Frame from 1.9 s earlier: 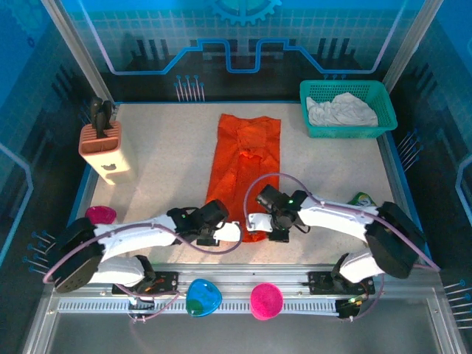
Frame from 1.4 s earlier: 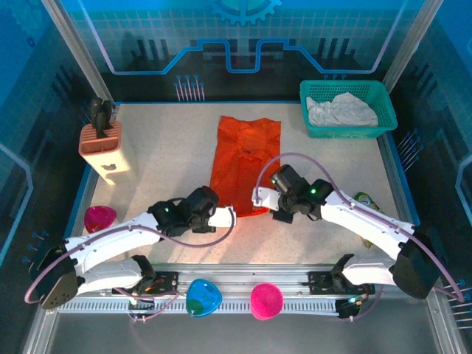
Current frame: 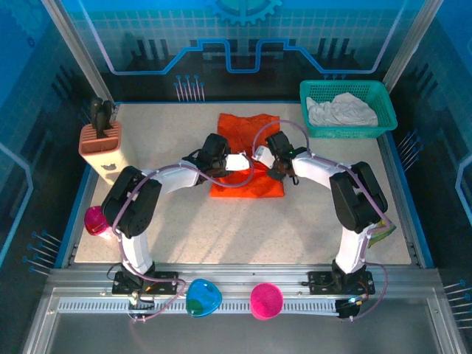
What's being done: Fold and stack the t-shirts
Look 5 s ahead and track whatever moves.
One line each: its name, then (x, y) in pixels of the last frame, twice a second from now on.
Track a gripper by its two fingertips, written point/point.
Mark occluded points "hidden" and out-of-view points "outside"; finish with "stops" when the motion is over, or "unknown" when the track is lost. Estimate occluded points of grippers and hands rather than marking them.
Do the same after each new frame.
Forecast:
orange t-shirt: (248, 156) (248, 156) (248, 156) (248, 156) (248, 156) (248, 157) (252, 161) (264, 169) (255, 189) (258, 187) (262, 178)
robot's left gripper: (229, 152)/(230, 163) (216, 127)/(223, 145) (212, 159)/(211, 180) (218, 184)/(212, 202) (220, 188)/(215, 204) (218, 198)/(216, 201) (217, 198)/(217, 198) (220, 183)/(220, 183) (214, 198)/(214, 198) (229, 171)/(229, 171) (242, 147)/(242, 148)
robot's right gripper: (276, 169)/(277, 166) (277, 152)/(286, 144) (276, 183)/(279, 166) (274, 200)/(274, 185) (275, 202)/(274, 187) (274, 199)/(274, 190) (275, 196)/(275, 195) (277, 204)/(277, 203) (277, 220)/(277, 220) (283, 209)/(283, 208) (288, 188)/(288, 188)

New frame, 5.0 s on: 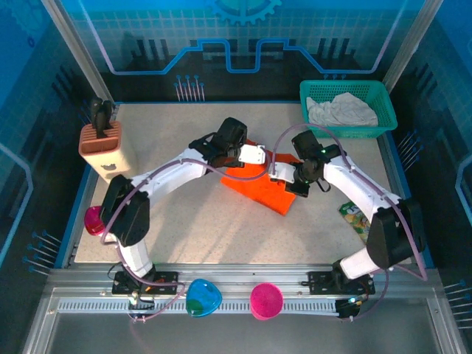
orange t-shirt: (262, 178) (258, 187) (254, 197) (250, 199) (251, 197) (254, 195) (255, 194) (256, 193) (256, 193) (255, 194) (254, 189)
robot's left gripper: (242, 147)/(242, 147) (237, 150)/(237, 150) (225, 171)/(226, 171) (222, 164)/(222, 165) (232, 154)/(232, 155) (243, 154)/(243, 154) (242, 146)/(244, 162) (230, 131)/(242, 149) (222, 164)/(237, 177) (221, 173)/(235, 185) (229, 180)/(234, 183)
robot's right gripper: (288, 188)/(288, 187) (282, 183)/(283, 182) (272, 209)/(272, 208) (279, 202)/(279, 201) (281, 190)/(281, 190) (283, 187)/(286, 182) (286, 185)/(294, 178) (281, 181)/(292, 180) (279, 203)/(299, 208) (275, 201)/(293, 208) (278, 202)/(286, 205)

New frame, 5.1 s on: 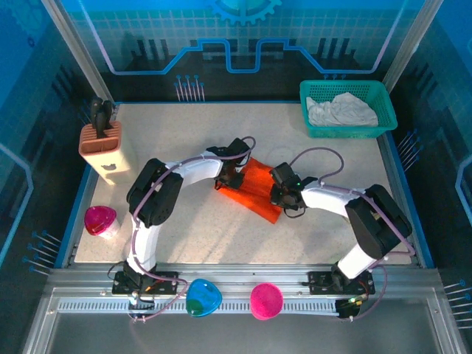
orange t-shirt: (254, 188) (248, 167) (243, 145) (245, 127) (245, 122) stops
robot's left gripper: (230, 180)/(232, 182) (220, 172)/(221, 172) (221, 144)/(222, 144) (220, 132)/(222, 132) (214, 126)/(224, 127) (205, 99)/(224, 103) (172, 104)/(200, 109) (147, 163)/(175, 165) (159, 159)/(184, 164) (153, 165)/(178, 167) (153, 161)/(178, 162)
robot's right gripper: (277, 199)/(281, 200) (270, 180)/(271, 180) (268, 148)/(269, 148) (267, 126)/(268, 126) (266, 122)/(272, 122) (267, 101)/(289, 104) (287, 123)/(313, 121) (309, 166)/(336, 164) (304, 173)/(330, 171) (307, 164)/(332, 162) (306, 164)/(331, 162)

